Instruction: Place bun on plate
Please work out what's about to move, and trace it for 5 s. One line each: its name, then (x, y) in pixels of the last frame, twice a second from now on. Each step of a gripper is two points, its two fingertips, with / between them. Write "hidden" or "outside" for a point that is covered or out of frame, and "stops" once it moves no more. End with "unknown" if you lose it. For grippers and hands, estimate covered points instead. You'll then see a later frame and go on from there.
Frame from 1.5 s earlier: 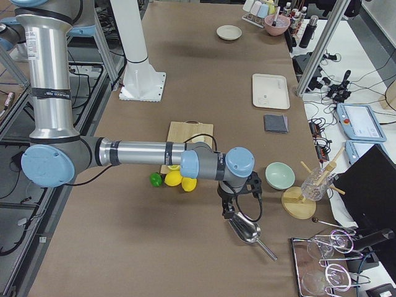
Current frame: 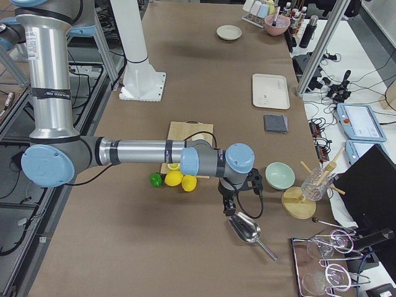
round cream plate: (229, 32) (229, 32) (229, 32) (229, 32) (229, 32) (230, 34) (232, 37) (234, 40) (231, 50) (222, 65) (214, 81)
left gripper: (230, 216)/(230, 212) (229, 215)/(229, 211) (228, 213)/(228, 210) (228, 211)/(228, 207) (227, 208)/(227, 204) (228, 204)/(228, 200) (228, 198)/(228, 195) (229, 193)/(229, 189) (225, 182)/(225, 179) (216, 168)/(217, 164) (208, 153)/(209, 149)
right gripper: outside outside (228, 14)/(228, 12) (229, 18)/(229, 16) (230, 25)/(230, 23) (231, 29)/(231, 27) (231, 31)/(231, 30) (232, 34)/(232, 32) (228, 43)/(228, 41) (220, 58)/(220, 56) (212, 73)/(212, 71)

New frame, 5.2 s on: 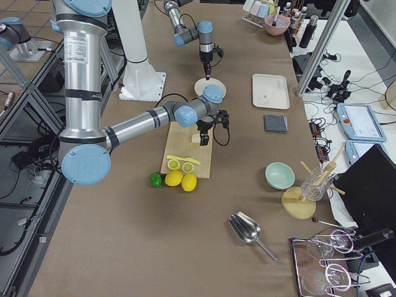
small pale bun: (197, 138) (197, 138) (197, 138) (197, 138) (200, 130) (203, 123) (207, 106) (212, 89) stops
left gripper: (204, 146)/(205, 142) (202, 144)/(204, 140) (202, 144)/(203, 140) (201, 144)/(203, 139) (204, 135)/(206, 131) (206, 126)/(208, 123) (210, 109)/(213, 106) (214, 92)/(216, 89) (213, 94)/(215, 90) (215, 95)/(218, 92) (226, 128)/(228, 125)
right gripper: (208, 80)/(208, 78) (208, 80)/(208, 78) (209, 79)/(209, 77) (210, 78)/(210, 76) (210, 74)/(210, 72) (211, 71)/(211, 68) (214, 56)/(214, 54) (218, 39)/(218, 37) (218, 41)/(218, 39) (220, 40)/(220, 38) outside

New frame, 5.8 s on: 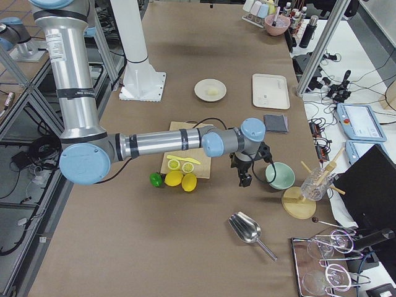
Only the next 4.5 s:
left gripper: (244, 187)/(246, 183) (230, 207)/(231, 203) (217, 225)/(217, 221) (219, 225)/(219, 221) (220, 225)/(220, 221) (223, 224)/(223, 220) (231, 220)/(231, 217) stops

